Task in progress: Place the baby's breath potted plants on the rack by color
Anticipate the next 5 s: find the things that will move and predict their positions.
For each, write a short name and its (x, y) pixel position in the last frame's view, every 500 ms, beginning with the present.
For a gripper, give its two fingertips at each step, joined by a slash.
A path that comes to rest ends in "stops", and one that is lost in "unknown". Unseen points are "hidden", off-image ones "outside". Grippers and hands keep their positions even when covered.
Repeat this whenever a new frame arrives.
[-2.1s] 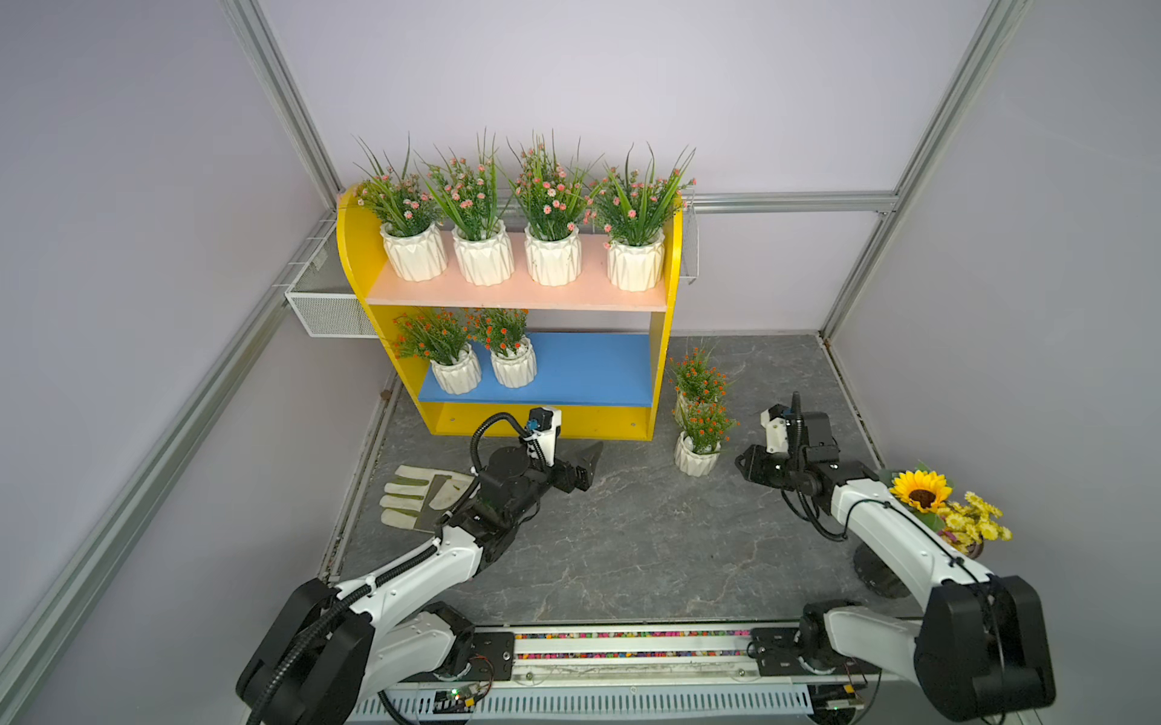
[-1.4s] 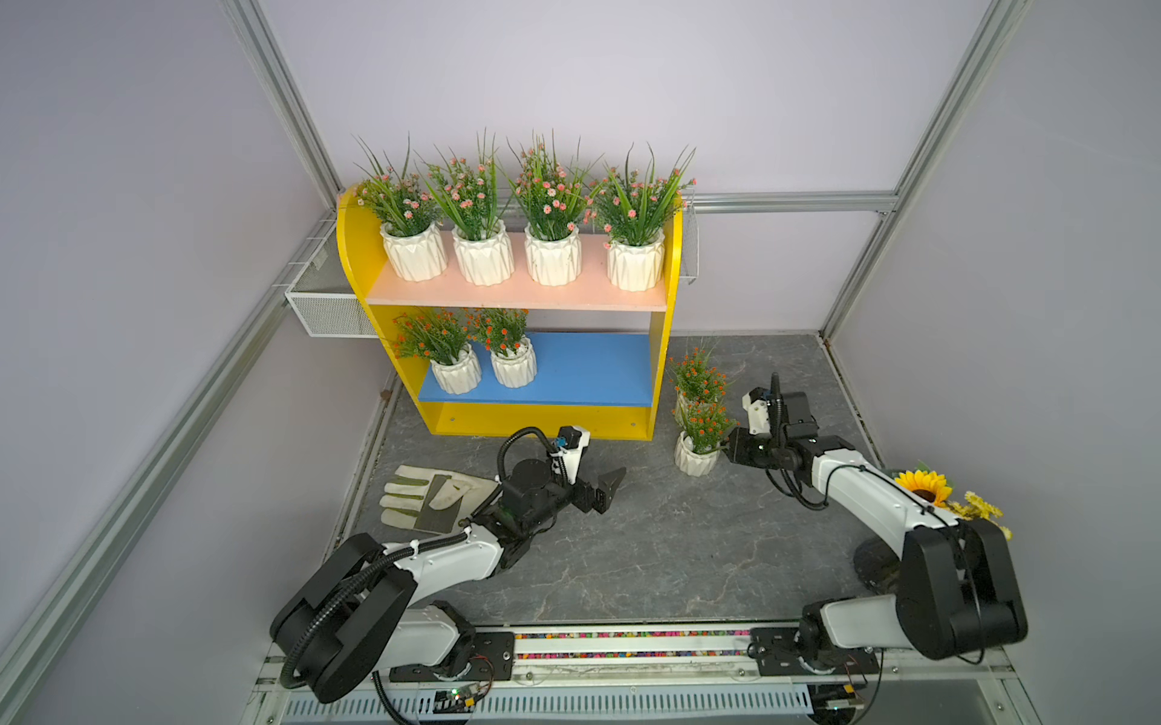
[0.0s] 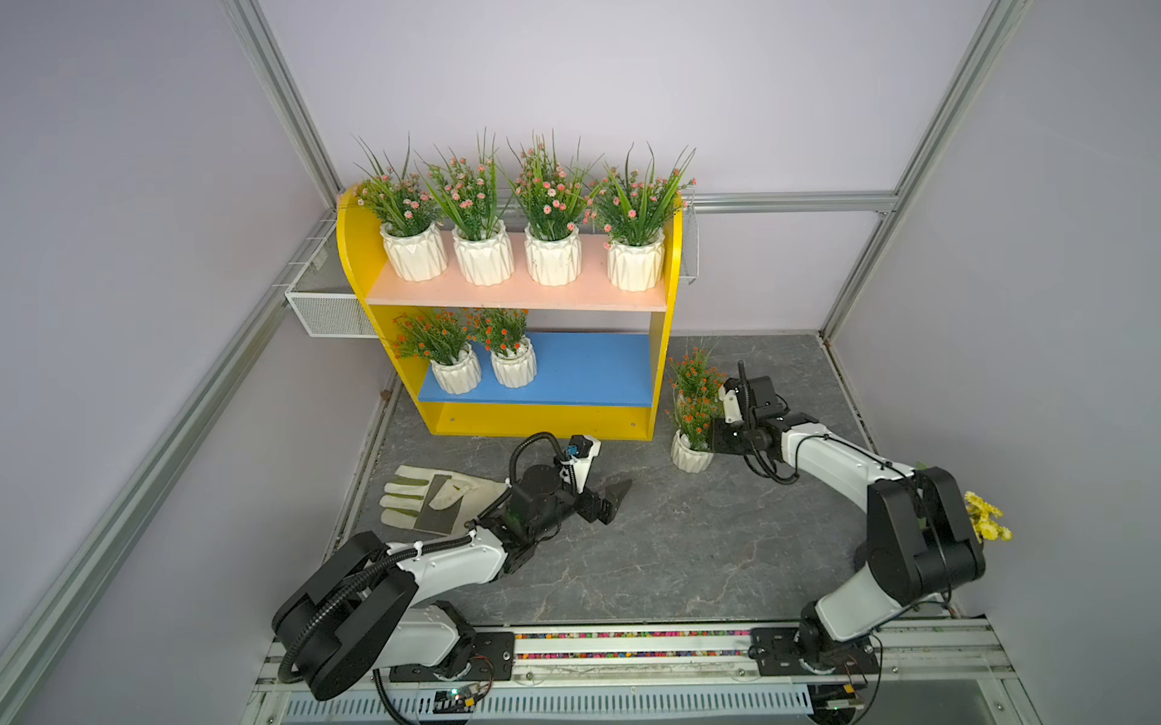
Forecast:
orange-flowered plant in white pot: (695, 437) (690, 443) (674, 458) (657, 470) (650, 477) (644, 481) (641, 482) (632, 480) (619, 459) (602, 405) (585, 367)
robot's left gripper: (594, 459)/(630, 484) (595, 459)/(632, 485) (602, 464)/(637, 493) (618, 479)/(652, 514) (625, 480)/(660, 515) (623, 474)/(661, 508) (624, 475)/(658, 506) (614, 472)/(651, 499) (599, 461)/(638, 484) (578, 409)/(619, 423) (565, 381)/(606, 390)
robot's right gripper: (706, 438)/(715, 439) (709, 439)/(714, 439) (689, 454)/(693, 453) (674, 467)/(678, 465) (663, 473)/(668, 471) (655, 476)/(659, 474) (652, 476)/(656, 475) (642, 471)/(650, 468) (688, 455)/(697, 453) (703, 476)/(713, 475) (702, 482)/(713, 481)

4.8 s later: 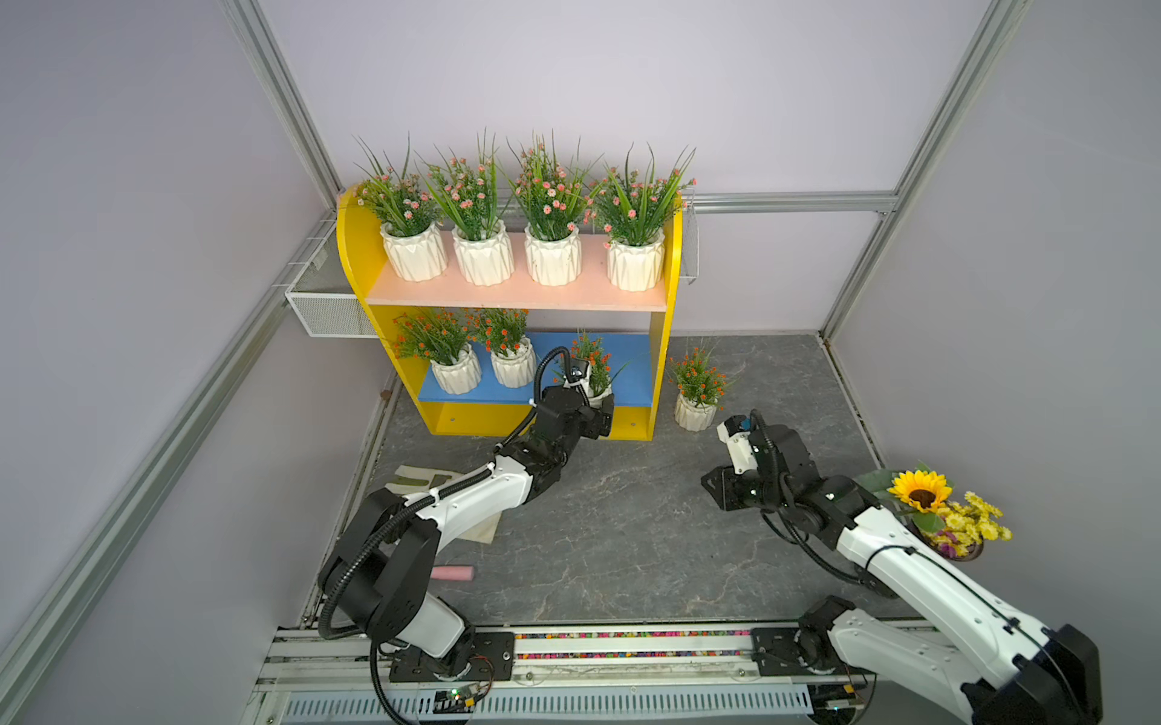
orange-flowered plant in white pot: (590, 375) (577, 356) (570, 352) stops
robot's left gripper: (568, 387)/(609, 397) (557, 367)/(598, 372) (552, 360)/(592, 361) (546, 360)/(587, 358) (543, 360)/(587, 358) (543, 368)/(588, 366) (546, 393)/(591, 393) (574, 434)/(618, 444) (582, 443)/(625, 456) (584, 446)/(626, 462) (587, 449)/(628, 466)
robot's right gripper: (702, 481)/(712, 479) (703, 483)/(713, 482) (703, 483)/(713, 482) (703, 484)/(714, 482) (703, 484)/(715, 482) (705, 478)/(718, 478) (725, 455)/(739, 456) (729, 424)/(740, 426) (720, 404)/(729, 406) (716, 399)/(725, 401) (707, 397)/(716, 399)

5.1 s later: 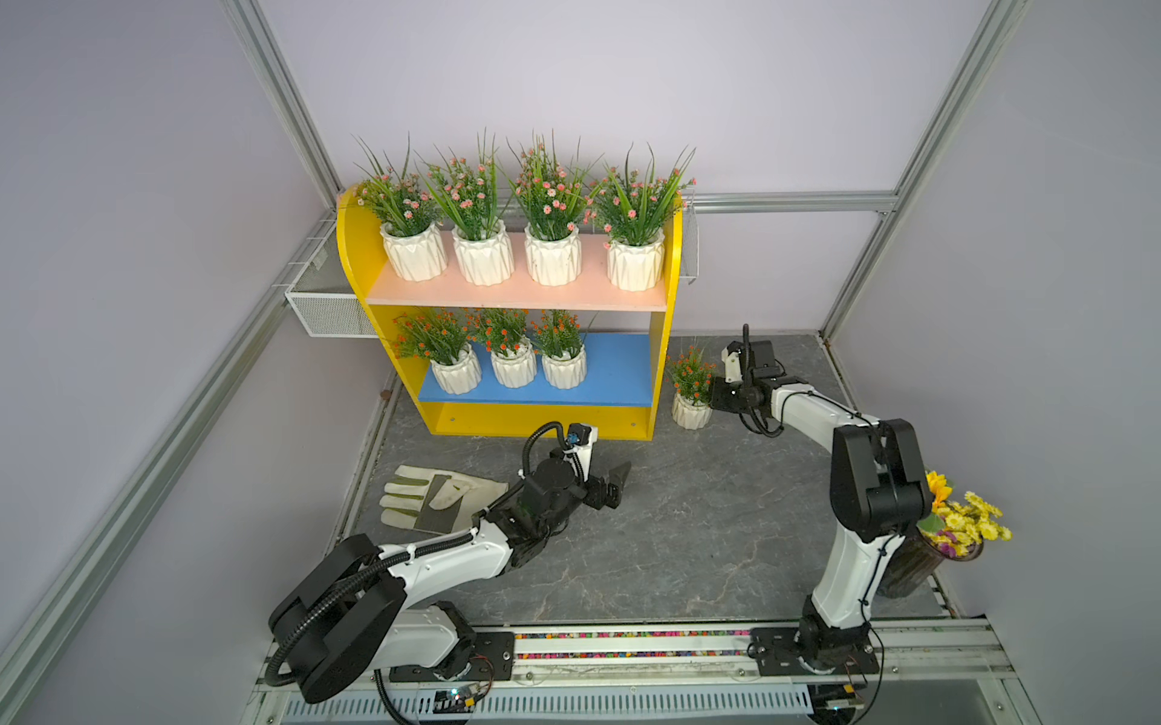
orange-flowered plant in white pot: (693, 393) (690, 395) (695, 415) (696, 445) (685, 465) (671, 474) (660, 480) (657, 479) (654, 478) stops
robot's left gripper: (587, 449)/(628, 466) (587, 448)/(628, 465) (591, 448)/(632, 467) (615, 471)/(653, 499) (630, 477)/(666, 509) (638, 476)/(676, 510) (639, 474)/(677, 507) (637, 472)/(676, 504) stops
robot's right gripper: (705, 396)/(714, 398) (706, 395)/(711, 395) (714, 414)/(718, 415) (714, 444)/(717, 444) (702, 461)/(706, 461) (682, 472)/(685, 471) (674, 472)/(678, 471) (670, 472)/(674, 471) stops

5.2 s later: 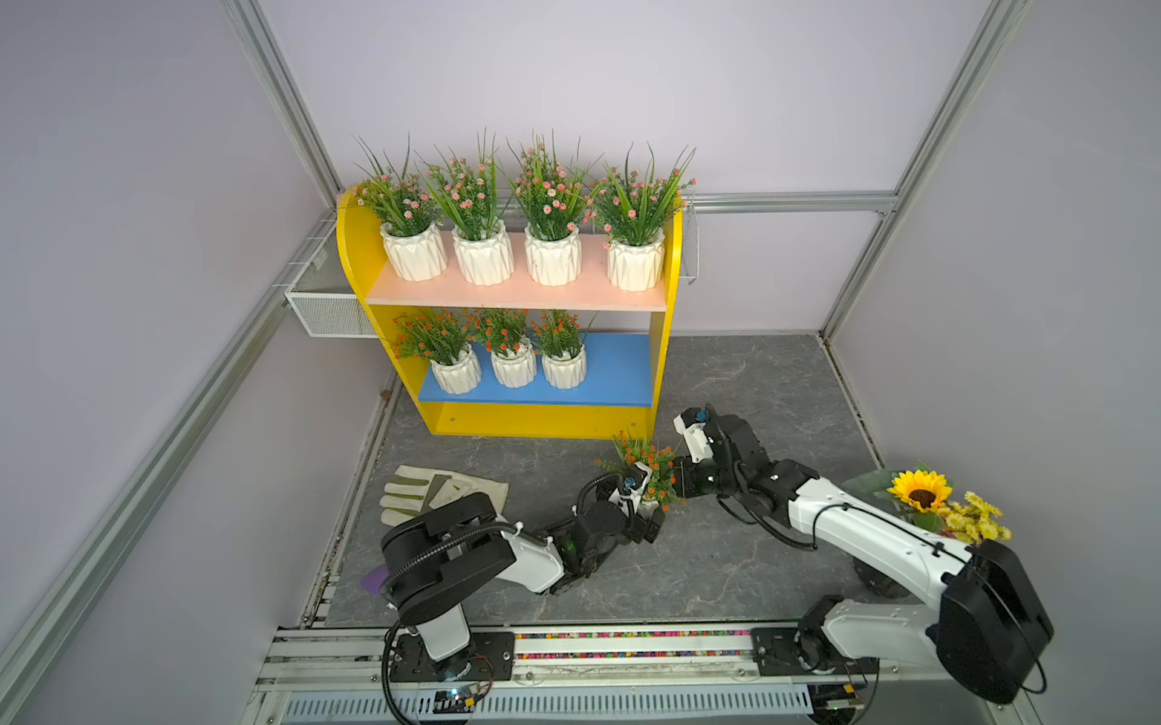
orange-flowered plant in white pot: (644, 478) (640, 475) (633, 465) (625, 425) (622, 388) (626, 375) (627, 360) (626, 352) stops
robot's left gripper: (630, 472)/(668, 498) (625, 471)/(664, 495) (613, 464)/(652, 486) (600, 428)/(642, 444) (595, 398)/(638, 412) (593, 382)/(636, 394) (599, 367)/(641, 378) (599, 359)/(640, 368) (600, 356)/(640, 364) (598, 356)/(642, 363) (592, 347)/(638, 353)
robot's right gripper: (660, 473)/(665, 472) (666, 467)/(674, 466) (697, 464)/(708, 465) (699, 474)/(710, 474) (700, 476)/(711, 476) stops

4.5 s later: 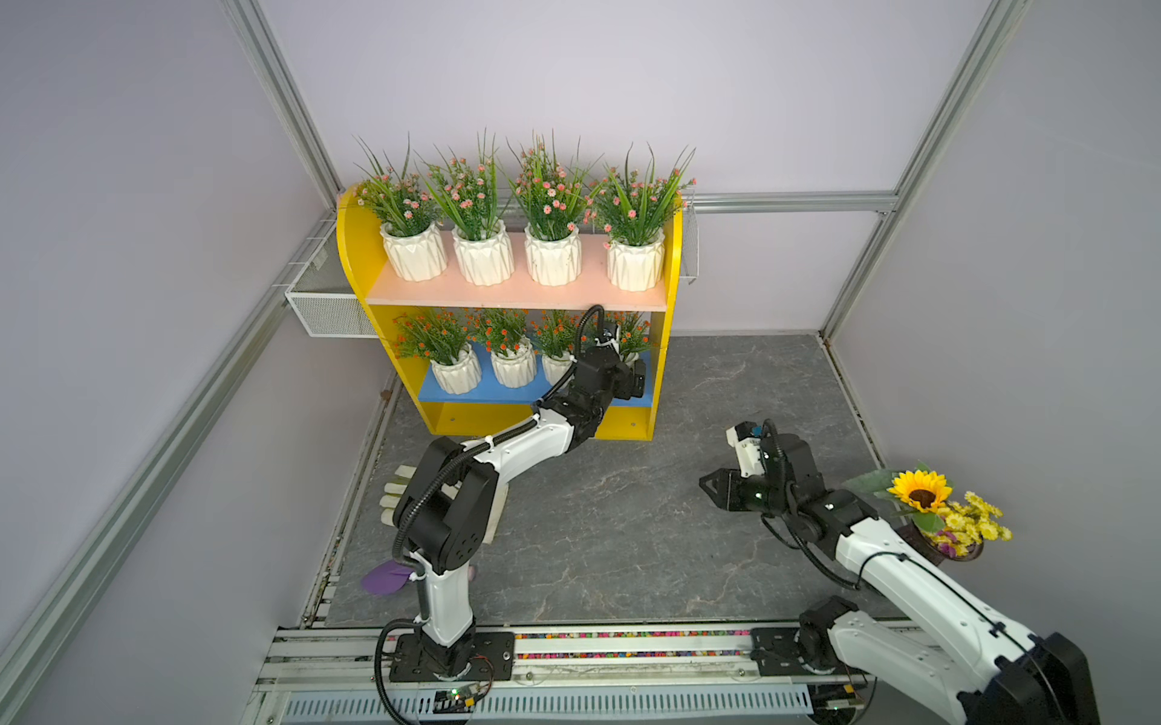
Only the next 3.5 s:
robot's left gripper: (598, 356)/(642, 363) (592, 346)/(638, 353) (579, 391)/(624, 400) (495, 397)/(549, 399) (419, 434)/(467, 420) (425, 440)/(471, 425) stops
robot's right gripper: (700, 482)/(713, 482) (700, 483)/(714, 484) (700, 478)/(718, 479) (722, 440)/(756, 448) (784, 428)/(825, 441) (779, 439)/(820, 448) (759, 427)/(798, 429) (754, 430)/(793, 430)

